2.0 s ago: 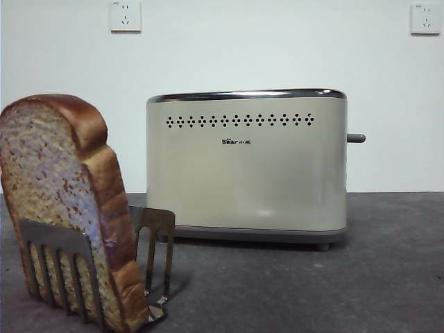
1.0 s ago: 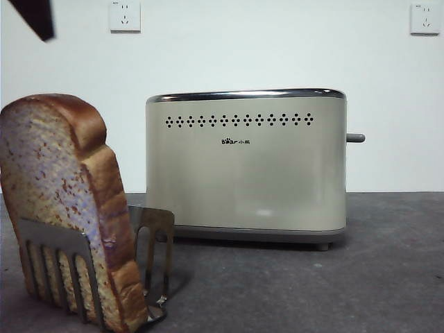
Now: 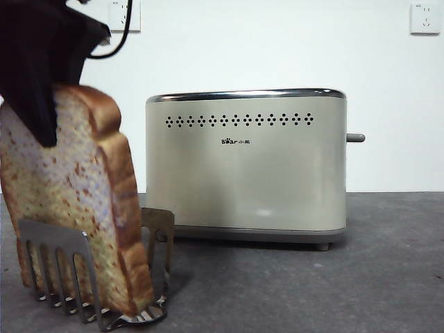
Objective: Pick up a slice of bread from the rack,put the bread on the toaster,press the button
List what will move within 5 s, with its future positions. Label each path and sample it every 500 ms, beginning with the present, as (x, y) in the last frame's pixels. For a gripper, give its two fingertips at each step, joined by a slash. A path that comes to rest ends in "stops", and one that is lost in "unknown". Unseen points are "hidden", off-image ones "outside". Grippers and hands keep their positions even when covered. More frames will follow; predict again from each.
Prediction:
slice of bread: (76, 199) (91, 77) (194, 18) (229, 36) (238, 61) (242, 95) (247, 101) stops
left gripper: (49, 144)/(71, 137) (58, 39)/(80, 37) outside (218, 14)/(219, 17) (228, 40)/(229, 43) (236, 75)/(237, 77) (245, 83)/(245, 85) outside outside outside outside
right gripper: outside outside outside outside outside outside outside outside (391, 51)/(394, 55) (362, 107)/(364, 111) (358, 130)/(360, 134)

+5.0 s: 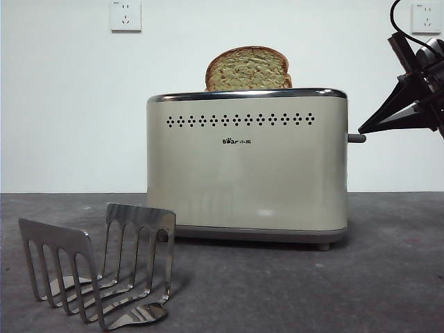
slice of bread: (248, 100) (248, 114) (248, 132) (249, 141) (249, 142) (249, 142) (249, 139) (248, 128) (248, 111) stops
gray toaster lever: (356, 138) (357, 151) (356, 167) (356, 181) (356, 182) (356, 182) (356, 178) (355, 162) (356, 146) stops
right gripper: (359, 130)/(361, 133) (351, 142)/(354, 146) (351, 158)/(353, 162) (350, 172)/(352, 176) (350, 173)/(352, 177) (349, 173)/(351, 176) (348, 169)/(350, 172) (349, 146)/(351, 150) (354, 98)/(357, 101) outside outside

